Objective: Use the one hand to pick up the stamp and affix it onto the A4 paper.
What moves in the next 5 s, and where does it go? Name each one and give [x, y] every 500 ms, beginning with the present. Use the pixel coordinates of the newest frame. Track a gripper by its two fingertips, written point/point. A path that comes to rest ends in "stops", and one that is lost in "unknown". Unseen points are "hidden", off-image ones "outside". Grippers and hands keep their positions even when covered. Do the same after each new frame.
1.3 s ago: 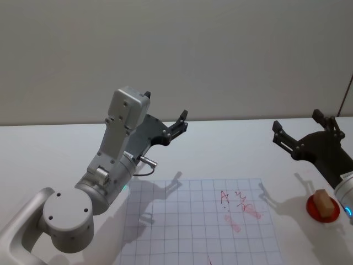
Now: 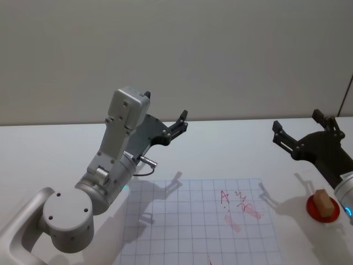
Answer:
wooden block stamp: [324, 203] [324, 203] [324, 203] [324, 203] [324, 203] [319, 199] [314, 193] [308, 187] [285, 197] [258, 210] [231, 223]
robot's right gripper: [275, 127]/[313, 115] [290, 146]/[329, 134] [311, 179]/[351, 169] [313, 202]/[352, 192] [310, 208]/[348, 198] [313, 207]/[337, 200] [320, 206]/[329, 203] [309, 194]/[317, 191] [278, 183]/[285, 178] [244, 199]/[251, 194] [230, 228]/[236, 223]

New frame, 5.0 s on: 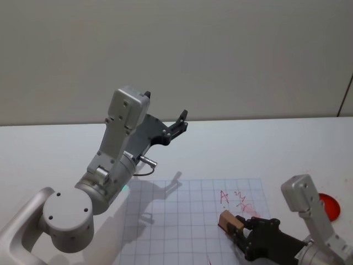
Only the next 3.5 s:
wooden block stamp: [231, 223] [229, 225] [229, 205] [252, 191] [288, 189] [325, 186] [335, 194] [337, 203]
robot's right gripper: [230, 228]/[236, 223] [229, 238]/[235, 232] [225, 224]/[231, 218] [244, 181]/[251, 176] [294, 179]/[301, 174] [327, 191]/[335, 187] [334, 206]/[342, 202] [329, 211]/[343, 205]

